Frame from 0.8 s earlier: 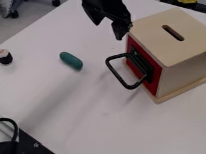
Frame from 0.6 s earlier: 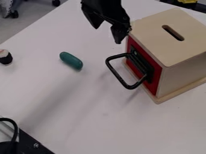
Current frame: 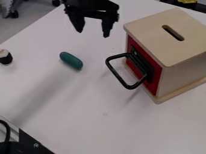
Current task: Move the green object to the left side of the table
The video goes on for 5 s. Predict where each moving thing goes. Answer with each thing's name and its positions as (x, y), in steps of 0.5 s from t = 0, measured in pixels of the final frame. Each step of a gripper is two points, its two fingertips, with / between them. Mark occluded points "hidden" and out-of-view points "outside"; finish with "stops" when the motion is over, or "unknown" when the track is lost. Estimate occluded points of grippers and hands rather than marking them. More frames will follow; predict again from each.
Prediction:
green toy cucumber: (71, 61) (71, 61) (71, 61) (71, 61) (71, 61) (74, 60) (76, 55) (66, 33) (56, 19) (58, 28) (59, 32)
black robot gripper: (80, 32)/(106, 37) (59, 36)/(84, 31) (56, 48)/(79, 41) (55, 59)/(76, 51) (61, 65)/(80, 56) (67, 67)/(83, 59) (72, 62)/(84, 57) (62, 39)/(74, 35) (52, 25)/(64, 20) (54, 34)/(65, 29) (54, 39)/(67, 34)

